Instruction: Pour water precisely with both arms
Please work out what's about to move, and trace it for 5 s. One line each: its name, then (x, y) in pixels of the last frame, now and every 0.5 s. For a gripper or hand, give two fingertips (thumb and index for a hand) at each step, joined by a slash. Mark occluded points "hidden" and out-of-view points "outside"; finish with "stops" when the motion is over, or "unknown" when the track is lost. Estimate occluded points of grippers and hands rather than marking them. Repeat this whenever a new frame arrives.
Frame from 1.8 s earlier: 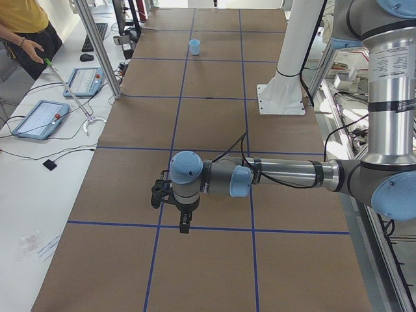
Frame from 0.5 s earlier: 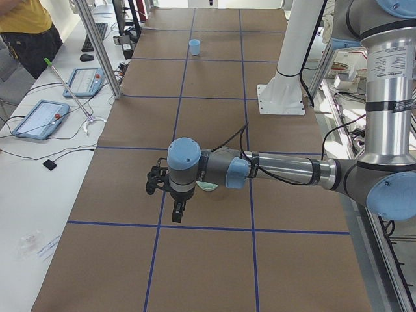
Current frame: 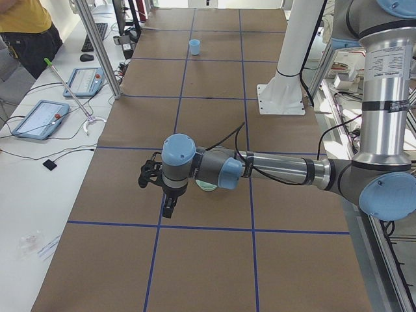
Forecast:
light green bowl: (207, 182) (207, 182) (207, 182) (207, 182) (207, 182) (207, 182) (204, 167) (197, 139) (190, 112) (189, 97) (195, 95)
human hand on the left: outside outside outside outside (25, 64)/(25, 70) (26, 63)/(28, 70) (28, 61)/(30, 69) (32, 58)/(32, 67) (35, 55)/(34, 65) outside outside
robot's left gripper: (169, 213)/(176, 191) (170, 204)/(178, 184) (186, 195)/(192, 176) (199, 194)/(204, 177) (204, 195)/(207, 183) (206, 195)/(208, 187) (207, 182)/(207, 182) (194, 157)/(194, 156) (182, 120)/(183, 120) (190, 95)/(190, 95) (197, 96)/(197, 96)

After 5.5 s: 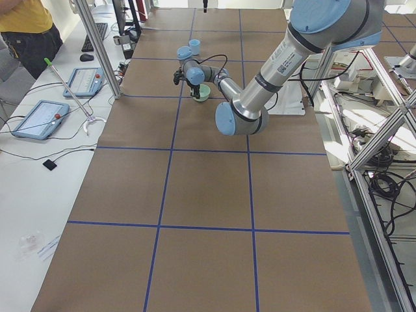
robot's left gripper: (199, 99)/(199, 98) (194, 99)/(196, 91) (178, 96)/(181, 84) (158, 135)/(166, 121) (154, 188)/(167, 169) (158, 196)/(171, 176) (158, 196)/(171, 176) (158, 196)/(171, 176) (160, 194)/(173, 174) stops
robot's right gripper: (205, 14)/(205, 9) (205, 14)/(204, 9) (205, 15)/(204, 10) (206, 18)/(206, 13) (207, 25)/(207, 20) (204, 36)/(204, 30) (200, 38)/(201, 33) (202, 47)/(206, 40) (202, 46)/(207, 39) (200, 48)/(206, 41) (198, 52)/(205, 46)

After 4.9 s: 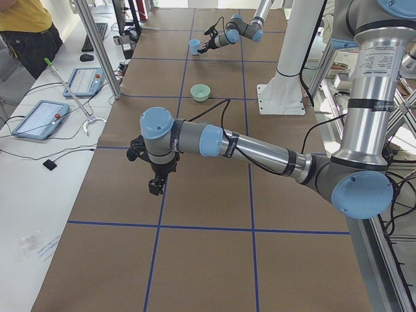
light blue cup: (194, 47) (194, 47) (194, 47) (194, 47) (194, 47) (194, 46) (193, 44) (191, 38) (191, 34) (191, 30) (194, 35)
human hand on the left: outside outside outside outside outside (20, 11)/(26, 18) (5, 35)/(9, 46) (10, 44)/(12, 51) (27, 44)/(30, 49) (47, 43)/(50, 46) (62, 46)/(66, 49)
human hand on the right: outside outside outside outside outside (34, 8)/(38, 14) (38, 18)/(41, 28) (38, 33)/(42, 40) (39, 46)/(43, 52) (42, 58)/(44, 64) outside
robot's right gripper: (198, 52)/(205, 46) (198, 53)/(204, 46) (195, 52)/(202, 45) (193, 51)/(200, 44) (190, 52)/(198, 45) (190, 51)/(197, 44) (189, 49)/(195, 44) (186, 43)/(192, 38) (186, 35)/(192, 30) (186, 35)/(190, 30) (187, 39)/(190, 33)

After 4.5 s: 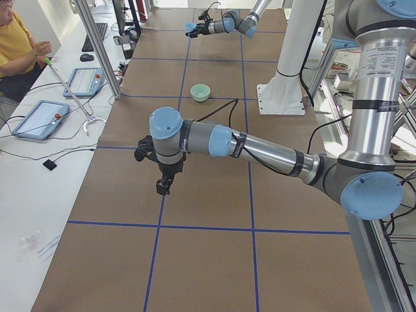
light blue cup: (191, 30) (194, 35) (197, 40) (200, 45) (206, 53) (211, 60) (210, 64) (208, 68) (206, 70) stops
human hand on the left: (47, 43)/(51, 46) (62, 46)/(67, 49) (77, 49)/(83, 52) (88, 51)/(94, 55) stops
robot's right gripper: (186, 36)/(190, 30) (187, 39)/(190, 33) (191, 43)/(191, 38) (200, 52)/(195, 46) (211, 59)/(203, 55) (215, 67)/(206, 63) (213, 73)/(204, 69) (211, 76)/(202, 71) (210, 78)/(201, 73) stops

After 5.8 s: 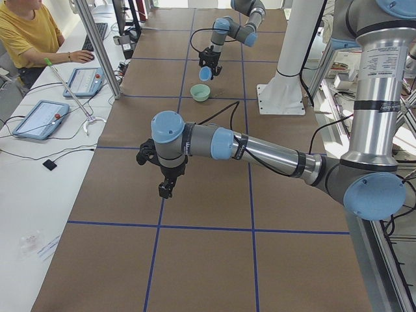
light blue cup: (206, 73) (206, 74) (205, 74) (205, 75) (204, 75) (201, 73) (198, 72) (194, 62) (190, 53) (186, 43) (189, 39)
robot's right gripper: (211, 80)/(202, 75) (209, 83)/(201, 78) (210, 82)/(201, 77) (210, 81)/(201, 76) (209, 81)/(201, 76) (207, 83)/(198, 77) (202, 80)/(194, 75) (194, 74)/(190, 69) (185, 63)/(184, 57) (183, 50)/(185, 44) (184, 43)/(187, 37)

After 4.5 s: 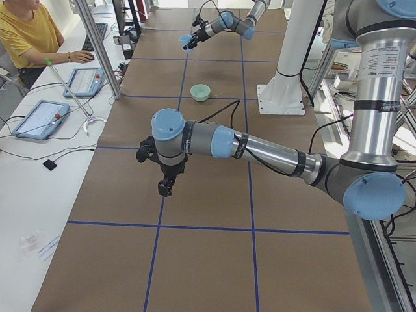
light blue cup: (186, 43) (189, 39) (192, 34) (195, 34) (196, 38) (197, 41) (198, 45) stops
robot's right gripper: (183, 50)/(185, 44) (184, 43)/(187, 37) (187, 39)/(192, 33) (191, 40)/(196, 34) (193, 43)/(198, 38) (193, 46)/(198, 41) (193, 47)/(199, 41) (192, 47)/(199, 40) (192, 44)/(198, 37) (190, 38)/(197, 31) (186, 33)/(193, 25)

